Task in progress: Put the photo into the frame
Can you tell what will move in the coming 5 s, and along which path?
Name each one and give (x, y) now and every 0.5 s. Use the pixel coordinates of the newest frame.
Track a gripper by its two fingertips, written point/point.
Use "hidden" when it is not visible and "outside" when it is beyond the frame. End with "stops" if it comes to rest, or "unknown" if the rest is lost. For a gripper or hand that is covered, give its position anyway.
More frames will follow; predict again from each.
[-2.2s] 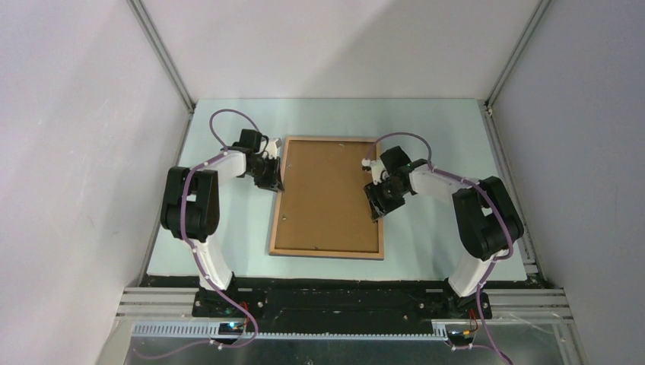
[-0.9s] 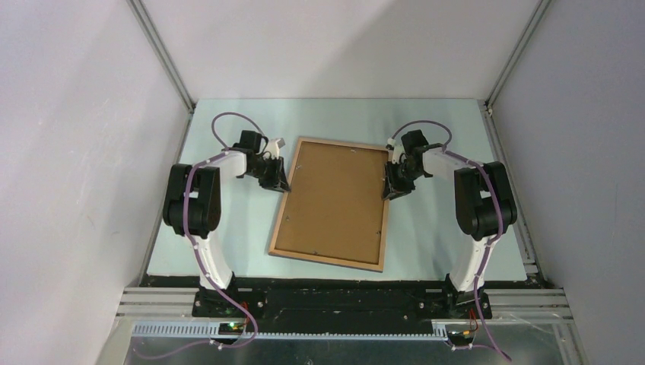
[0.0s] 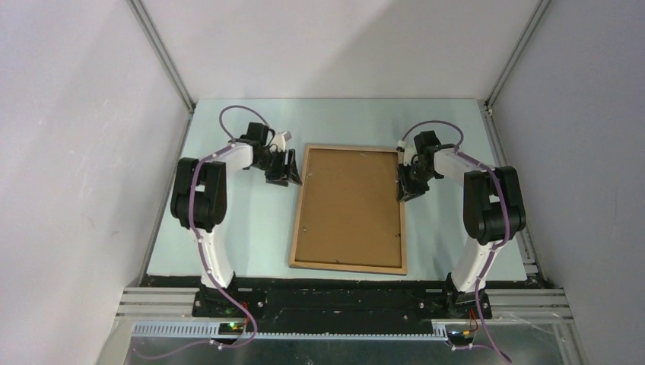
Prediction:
robot's left gripper: (289, 185)/(302, 184) (299, 178)/(311, 178) (301, 178)/(312, 179) stops

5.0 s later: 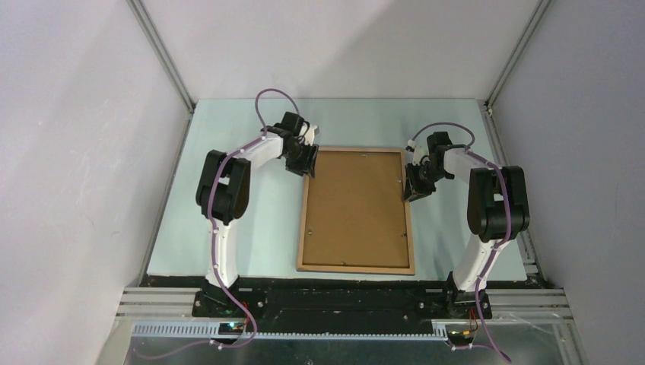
robot's left gripper: (304, 175)/(314, 177) (296, 194)/(308, 197) (298, 217)/(310, 222) (298, 225)/(309, 231) (296, 222)/(307, 229) (304, 217)/(316, 223) (309, 219)/(320, 226) stops
robot's right gripper: (404, 200)/(407, 200) (404, 200)/(407, 200) (402, 200)/(405, 199) (400, 199)/(404, 199) (406, 195)/(410, 196) (411, 193)/(414, 194) (410, 190)/(413, 191) (408, 185)/(410, 187) stops

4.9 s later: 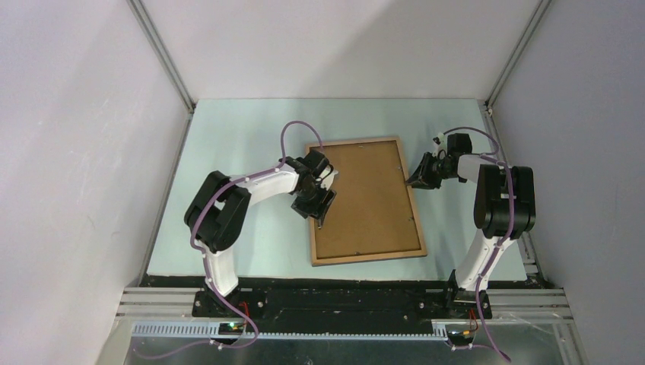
robot's left gripper: (308, 218)/(322, 224) (308, 218)/(321, 224) (309, 218)/(319, 224) (309, 218)/(318, 224) (308, 217)/(320, 226) (299, 203)/(317, 217) (272, 182)/(294, 194) (260, 172)/(285, 182) stops

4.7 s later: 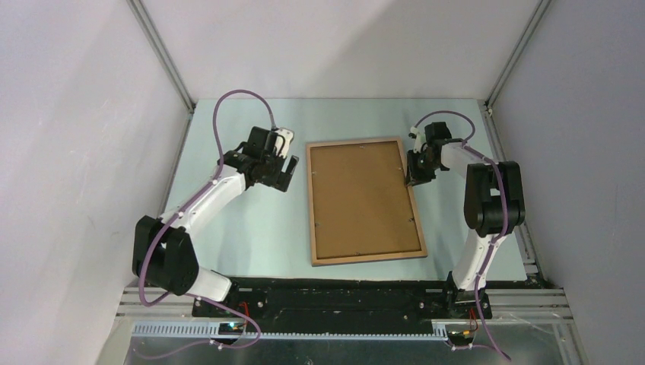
wooden picture frame: (361, 200) (363, 198) (362, 197) (350, 205) (349, 206) (349, 206) (349, 206) (350, 202) (346, 203) (349, 205) (352, 209)
robot's left gripper: (261, 173)/(285, 183) (261, 172)/(286, 183) (254, 170)/(278, 181) (260, 177)/(283, 188) (274, 164)/(295, 174) (286, 162)/(300, 168) (289, 171)/(298, 173) (291, 176)/(293, 177) (281, 191)/(284, 190) (282, 202)/(285, 201) (283, 210)/(289, 208)
robot's right gripper: (406, 185)/(410, 184) (407, 181)/(410, 180) (397, 168)/(399, 167) (375, 168)/(376, 166) (367, 179)/(376, 165) (388, 183)/(402, 171) (401, 197)/(416, 186) (410, 202)/(428, 195) (409, 199)/(427, 193) (407, 207)/(424, 202) (415, 206)/(421, 205)

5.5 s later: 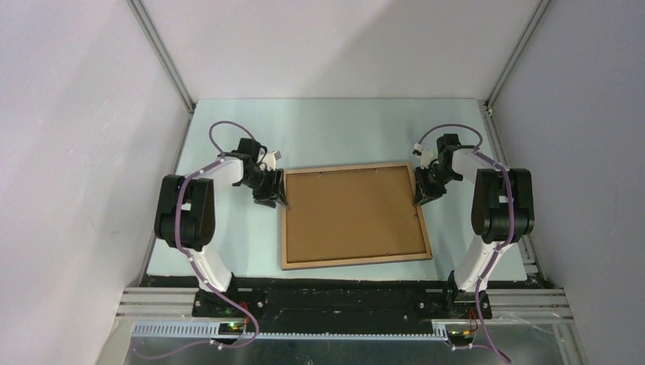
robot's left gripper: (276, 206)/(288, 205) (282, 207)/(294, 208) (282, 207)/(293, 209) (284, 207)/(290, 208) (283, 207)/(292, 208) (281, 205)/(294, 207) (280, 193)/(289, 194) (285, 195)/(289, 195) (283, 190)/(287, 190) (282, 186)/(285, 186) (281, 185)/(284, 185)

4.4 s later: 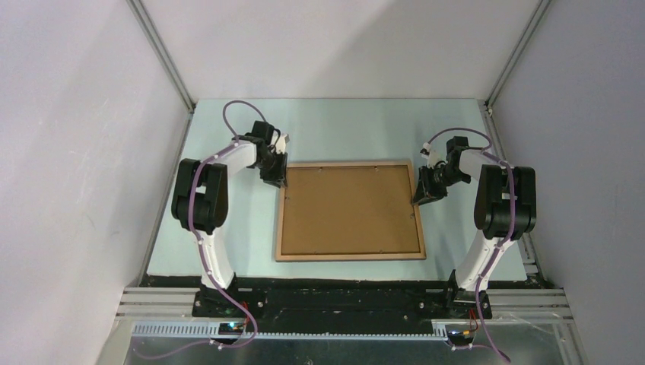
robot's right gripper: (413, 203)/(416, 203) (408, 204)/(417, 206) (409, 215)/(421, 214) stops

